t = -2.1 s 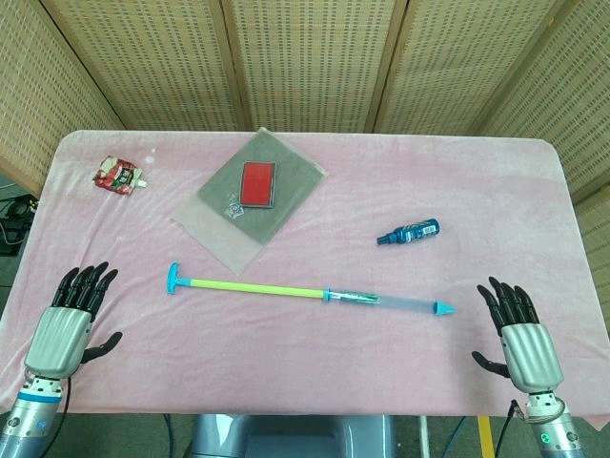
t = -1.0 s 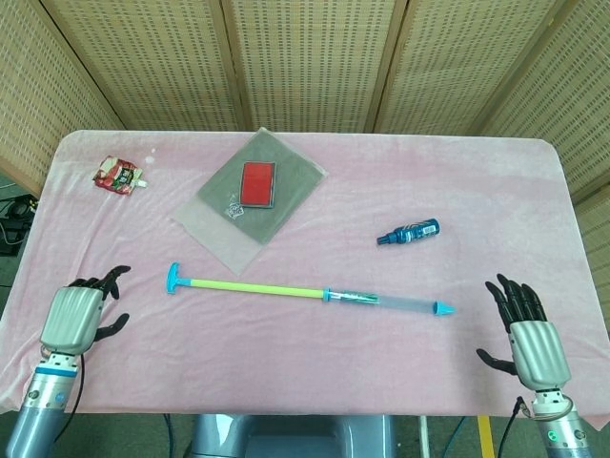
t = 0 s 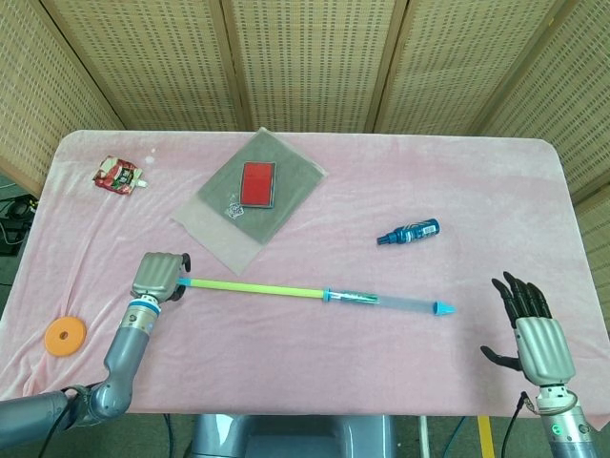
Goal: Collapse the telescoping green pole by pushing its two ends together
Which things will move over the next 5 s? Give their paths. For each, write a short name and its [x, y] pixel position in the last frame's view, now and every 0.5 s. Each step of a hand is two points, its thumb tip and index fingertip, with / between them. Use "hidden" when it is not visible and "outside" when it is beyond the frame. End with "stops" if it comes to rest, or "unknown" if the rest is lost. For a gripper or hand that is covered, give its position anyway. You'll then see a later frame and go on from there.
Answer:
green and blue telescoping pole: [311, 294] [311, 294] [311, 294] [312, 293] [314, 289] [323, 283] [316, 296] [323, 288] [329, 285] stops
left robot hand: [183, 286]/[188, 270] [189, 289]/[194, 275] [194, 288]/[197, 276] [193, 282]/[196, 272] [186, 271]/[189, 261] [187, 263]/[190, 253] [185, 261]/[189, 251] [190, 260]/[192, 249] [192, 261]/[195, 250] [188, 261]/[191, 251] [186, 262]/[189, 252]
right robot hand: [482, 347]/[493, 280] [485, 345]/[499, 278] [486, 345]/[500, 277] [483, 346]/[496, 278] [470, 345]/[479, 278] [458, 334]/[462, 274] [442, 341]/[441, 285] [438, 340]/[439, 289] [444, 333]/[447, 296] [450, 317]/[459, 299] [451, 312]/[461, 301]

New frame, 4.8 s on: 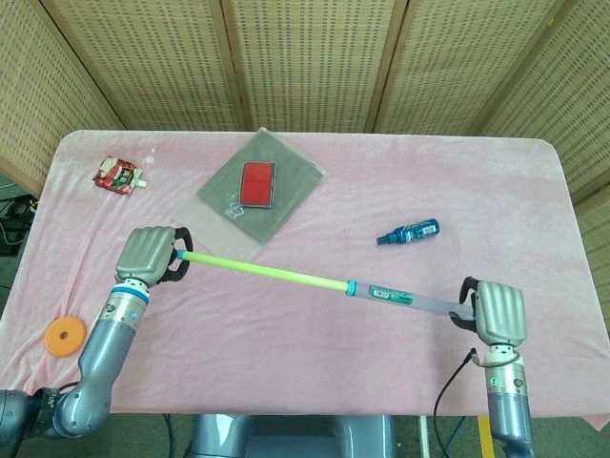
green and blue telescoping pole: [328, 283] [327, 283] [327, 282] [323, 281] [315, 282] [317, 281] [318, 284] [315, 287] [312, 288] stops
left robot hand: [187, 261]/[190, 251] [186, 263]/[188, 253] [185, 265]/[187, 254] [185, 266]/[188, 256] [194, 268]/[197, 258] [211, 272]/[213, 261] [228, 277]/[231, 267] [236, 279]/[240, 270] [241, 281]/[244, 272] stops
right robot hand: [451, 313]/[461, 302] [451, 311]/[462, 299] [451, 308]/[462, 297] [448, 303]/[456, 292] [427, 303]/[433, 292] [413, 297]/[417, 284] [400, 299]/[405, 287] [386, 303]/[390, 290] [378, 303]/[381, 291] [375, 306]/[377, 293] [374, 307]/[375, 292]

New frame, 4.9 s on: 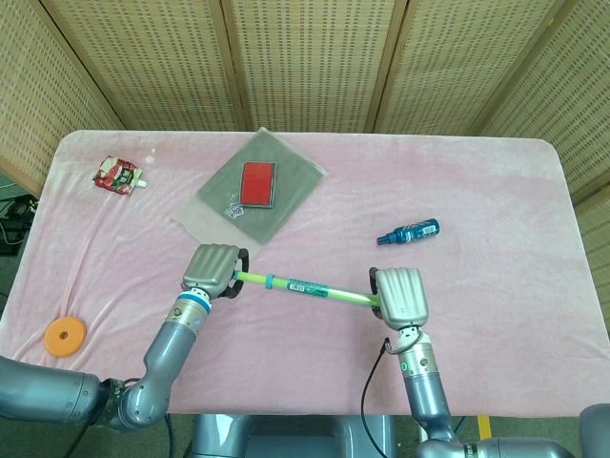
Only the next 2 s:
green and blue telescoping pole: [309, 288] [311, 291] [323, 297] stops
left robot hand: [241, 281]/[245, 271] [238, 284]/[243, 275] [223, 298]/[234, 246] [194, 313]/[207, 250] [135, 329]/[138, 267]
right robot hand: [374, 306]/[375, 293] [376, 311]/[376, 287] [403, 315]/[400, 257] [422, 327]/[420, 261] [455, 346]/[458, 281]

